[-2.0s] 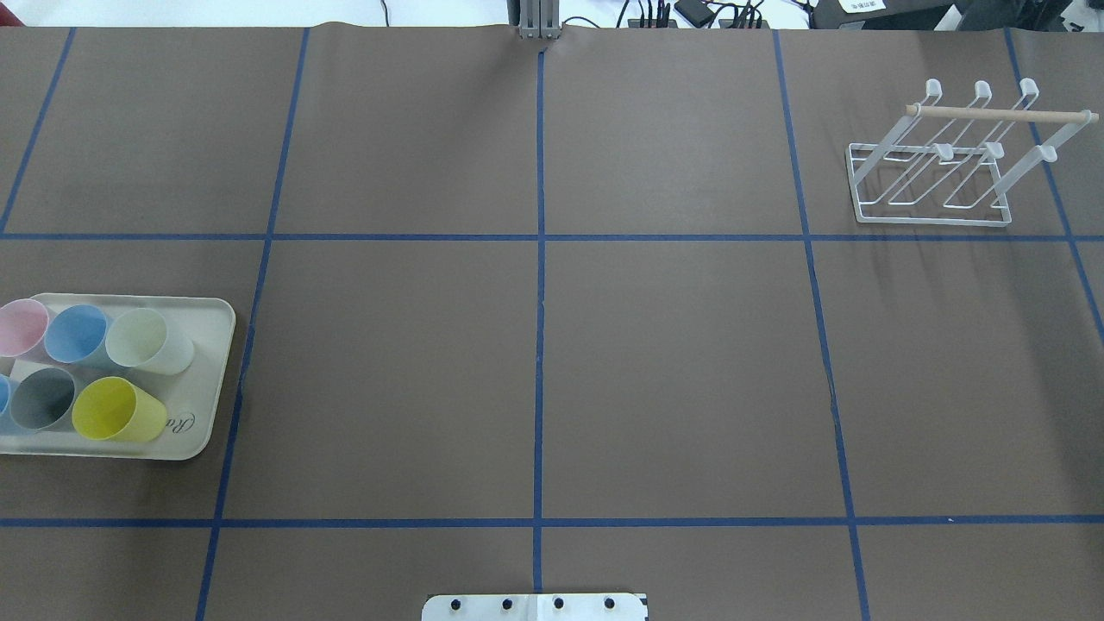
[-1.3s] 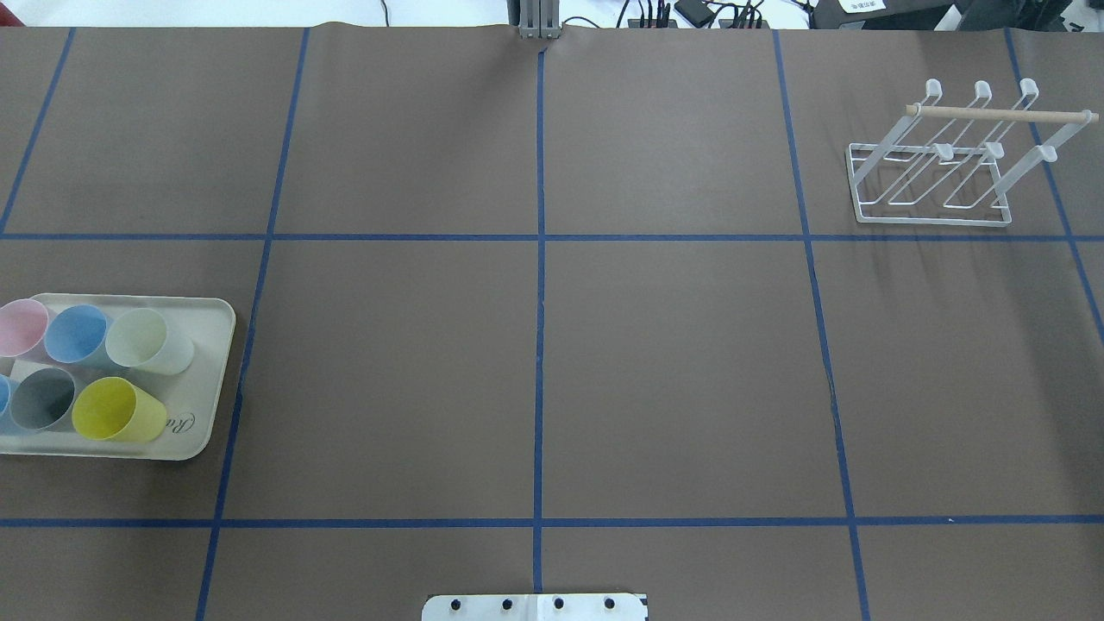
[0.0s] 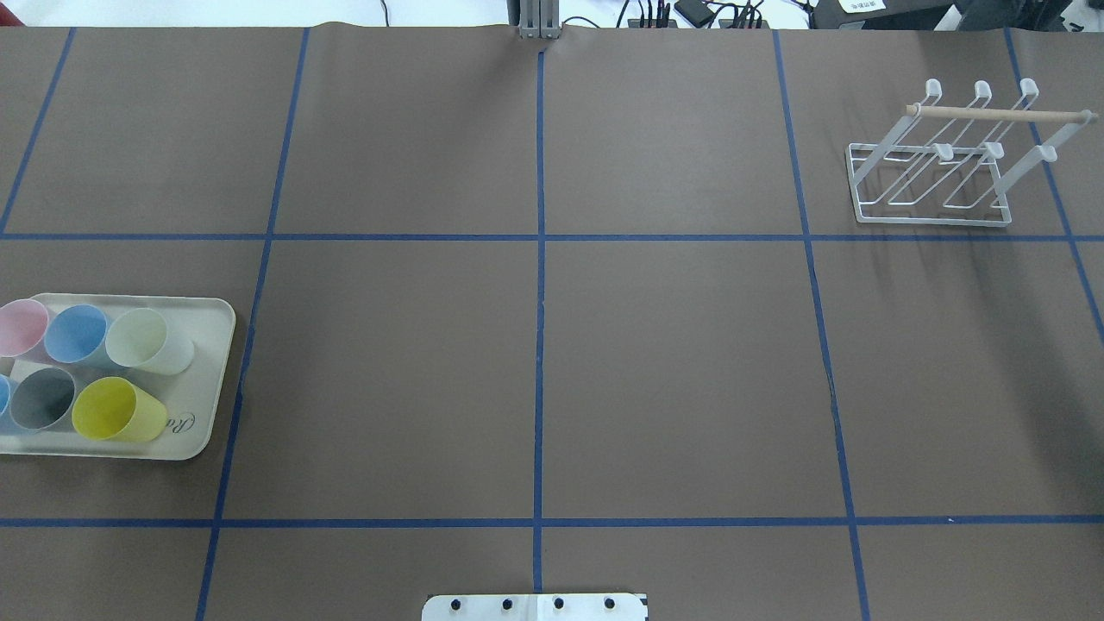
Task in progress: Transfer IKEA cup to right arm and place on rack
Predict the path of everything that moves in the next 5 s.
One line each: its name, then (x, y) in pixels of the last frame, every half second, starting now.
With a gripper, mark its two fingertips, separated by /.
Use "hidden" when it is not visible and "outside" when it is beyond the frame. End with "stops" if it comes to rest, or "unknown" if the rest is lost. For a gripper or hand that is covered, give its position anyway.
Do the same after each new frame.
pink plastic cup: (29, 331) (29, 331) (29, 331) (29, 331) (29, 331) (32, 332) (37, 334) (34, 331) (7, 288) hidden (45, 64)
robot's left gripper: outside outside outside outside/(17, 326) outside/(22, 321) (10, 327)/(42, 333) (25, 334)/(29, 335) (19, 330)/(21, 331) outside outside outside
robot's right gripper: outside outside outside outside outside outside outside outside outside outside (971, 55)/(1042, 60)

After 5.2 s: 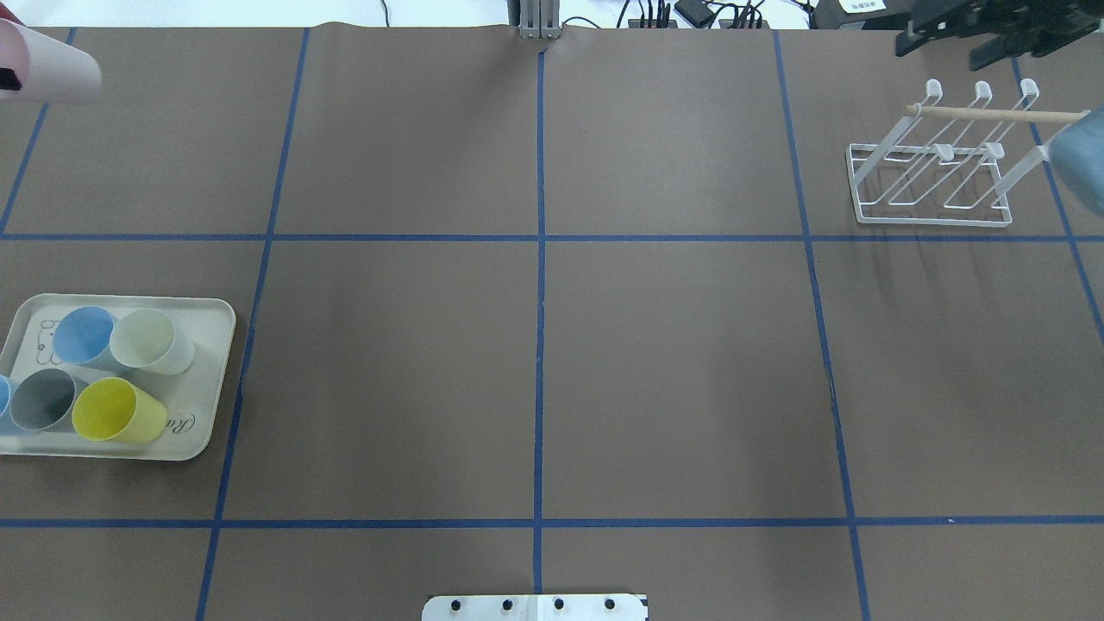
pink plastic cup: (45, 64) (251, 76) (397, 61) (454, 45) (471, 34) (498, 41) (519, 54) (533, 66) (527, 71) (527, 69) (541, 52)
robot's left gripper: (22, 87)/(24, 86) (239, 107)/(241, 105) (423, 103)/(423, 99) (436, 73)/(435, 69) (461, 69)/(460, 65) (503, 86)/(501, 82) (526, 101)/(525, 98) (538, 108)/(537, 104) (551, 125)/(541, 94) (562, 134)/(541, 68) (556, 149)/(528, 62)
robot's right gripper: (895, 53)/(962, 66) (721, 61)/(776, 104) (616, 29)/(654, 99) (559, 21)/(587, 102) (531, 15)/(559, 101) (530, 14)/(558, 99) (529, 19)/(557, 103) (528, 13)/(555, 98) (527, 18)/(549, 88) (532, 18)/(551, 80) outside/(566, 58)

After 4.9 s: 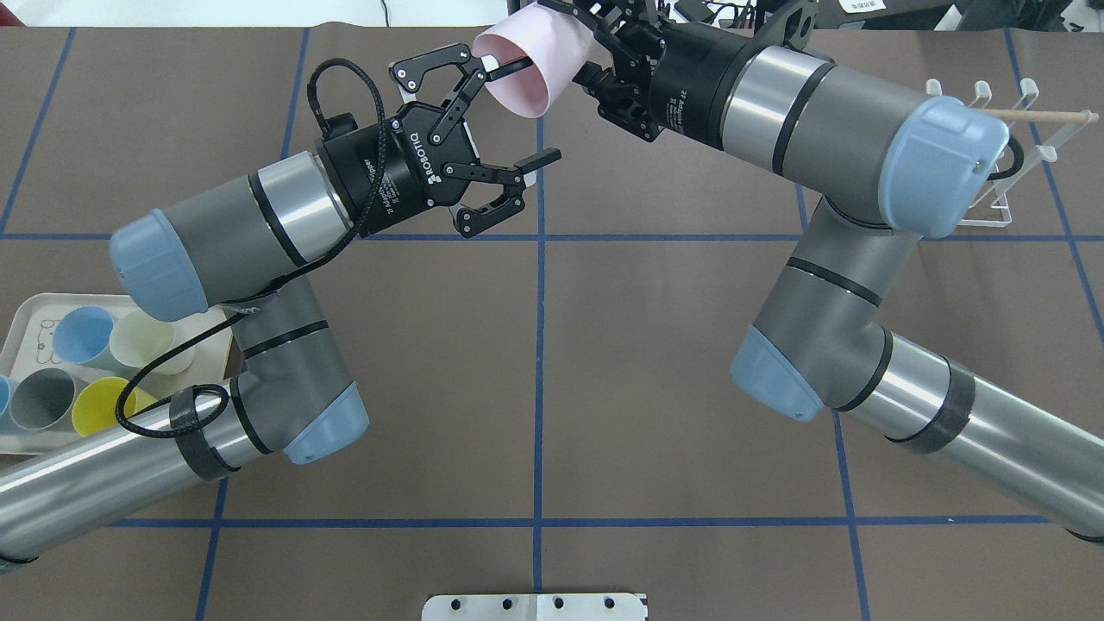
pink plastic cup: (533, 57) (573, 32) (651, 7) (787, 20) (980, 64) hidden hidden hidden hidden hidden hidden
robot's left gripper: (557, 146)/(531, 64) (554, 159)/(521, 57) (552, 162)/(523, 62) (549, 157)/(527, 59) (549, 167)/(544, 80) (547, 171)/(544, 86) (545, 176)/(543, 92) (536, 184)/(534, 104) (533, 187)/(532, 108) (526, 193)/(525, 116) (520, 198)/(519, 122)
robot's right gripper: outside/(563, 62) outside/(597, 41) outside outside (996, 26)/(1030, 48) outside outside outside outside outside (1078, 103)/outside

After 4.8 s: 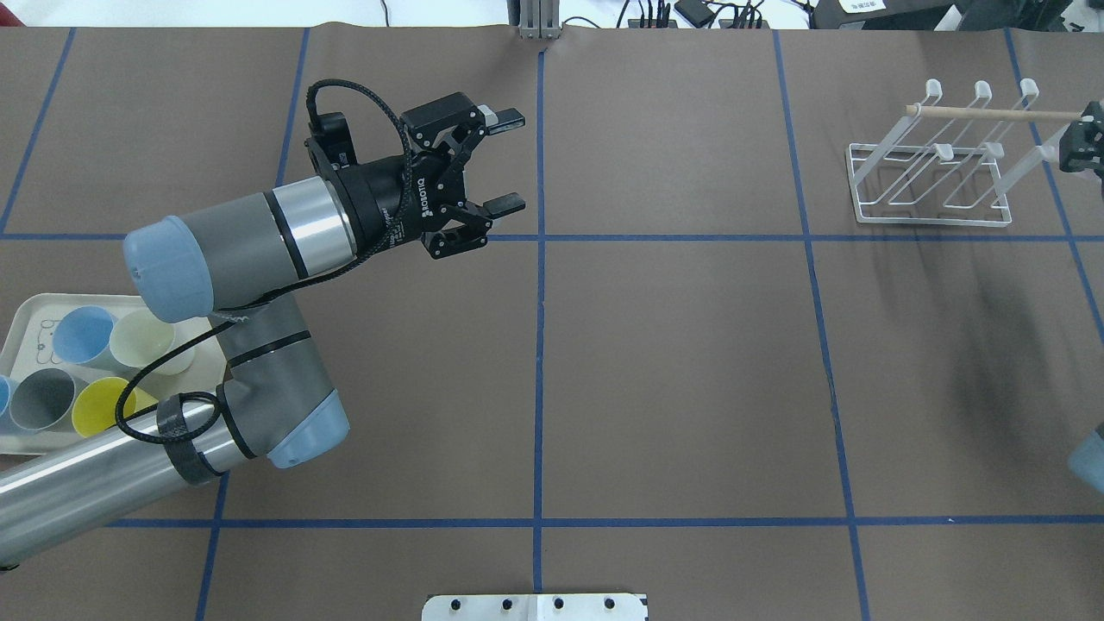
pink plastic cup: hidden (1097, 109) (1092, 115) (1087, 122) (1064, 139) (1024, 166) stops
robot's left gripper: (522, 196)/(521, 119) (516, 200)/(516, 126) (514, 202)/(514, 128) (514, 203)/(514, 129) (511, 204)/(511, 131) (511, 206)/(512, 132) (405, 184)/(416, 114) (211, 133)/(230, 80) (113, 134)/(149, 105) (31, 126)/(90, 123) outside/(37, 202)
robot's right gripper: (1094, 108)/outside (1072, 104)/outside (1063, 113)/outside (1063, 117)/outside (1054, 117)/outside (1041, 110)/outside (1011, 107)/(1087, 113) (972, 123)/(1037, 136) (908, 103)/(962, 135) (834, 75)/(883, 124) (807, 61)/(854, 117)

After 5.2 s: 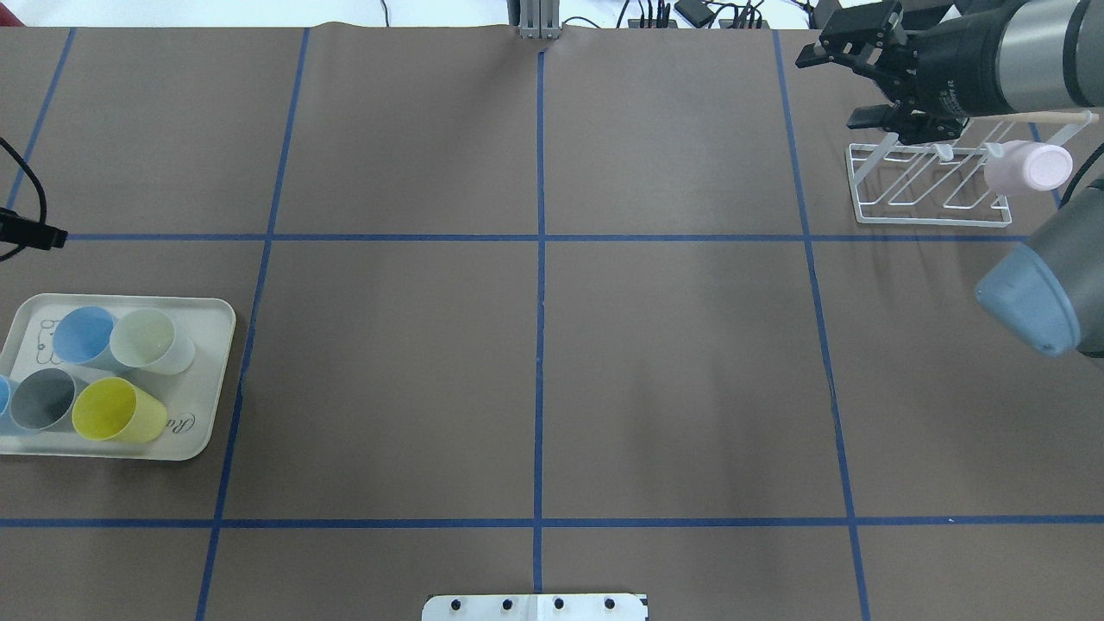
light blue plastic cup: (93, 340) (93, 340) (93, 340) (93, 340) (93, 340) (93, 340) (85, 340) (34, 298) (38, 181) (115, 85) (239, 59)
robot's left gripper: outside/(61, 240) (27, 278)/(87, 304) (22, 298)/(75, 326) (39, 318)/(81, 340) (55, 328)/(86, 345) (68, 331)/(90, 343) (72, 338)/(74, 339) (6, 291)/(8, 292) outside (85, 94)/(86, 93) (226, 87)/(227, 86)
robot's right gripper: (801, 63)/(848, 118) (794, 69)/(841, 124) (789, 73)/(836, 127) (785, 76)/(833, 130) (785, 76)/(832, 131) (781, 72)/(828, 127) (780, 70)/(827, 126) (776, 67)/(823, 123) (763, 55)/(811, 113) (739, 26)/(788, 87) (688, 9)/(729, 75)

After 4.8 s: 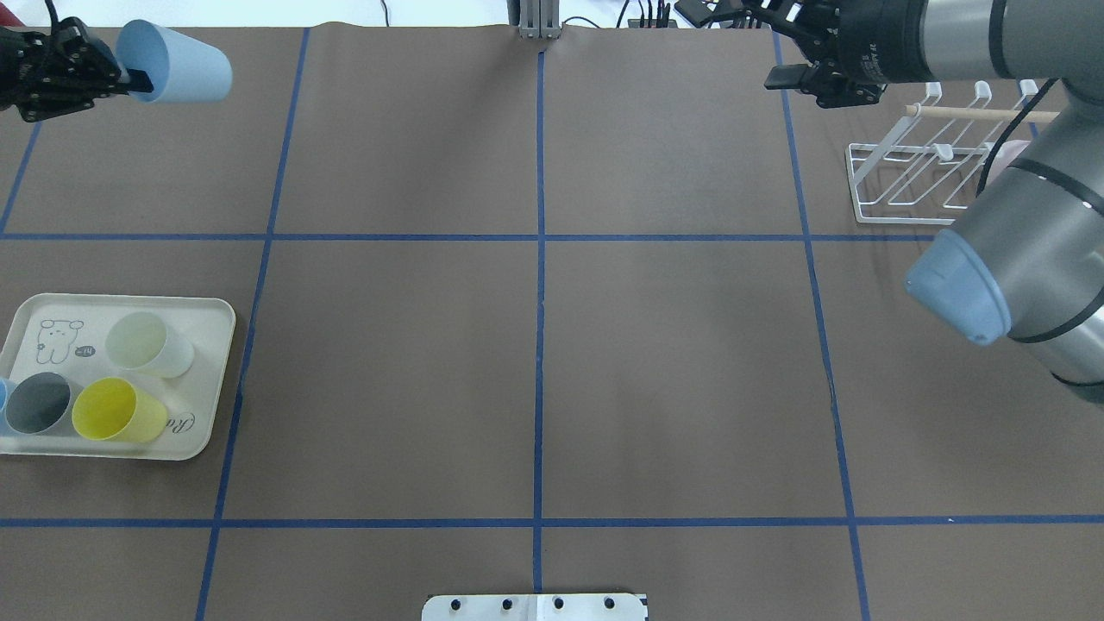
light blue plastic cup: (172, 62) (310, 56) (380, 43) (440, 37) (490, 59) (528, 72) (550, 79) (569, 86) (576, 89) stops
robot's left gripper: (151, 87)/(152, 86) (301, 89)/(301, 87) (365, 81)/(364, 79) (441, 75)/(440, 73) (487, 101)/(487, 99) (527, 117)/(526, 115) (549, 126)/(548, 124) (568, 130)/(568, 128) (574, 131)/(574, 129) (581, 129)/(580, 127) (585, 127)/(584, 124)
robot's right gripper: (717, 16)/(765, 78) (665, 5)/(695, 79) (597, 11)/(622, 94) (578, 27)/(593, 108) (577, 29)/(592, 110) (578, 30)/(592, 110) (577, 30)/(592, 110) (578, 30)/(592, 110) (579, 27)/(593, 107) (580, 26)/(593, 106) (577, 36)/(587, 95)

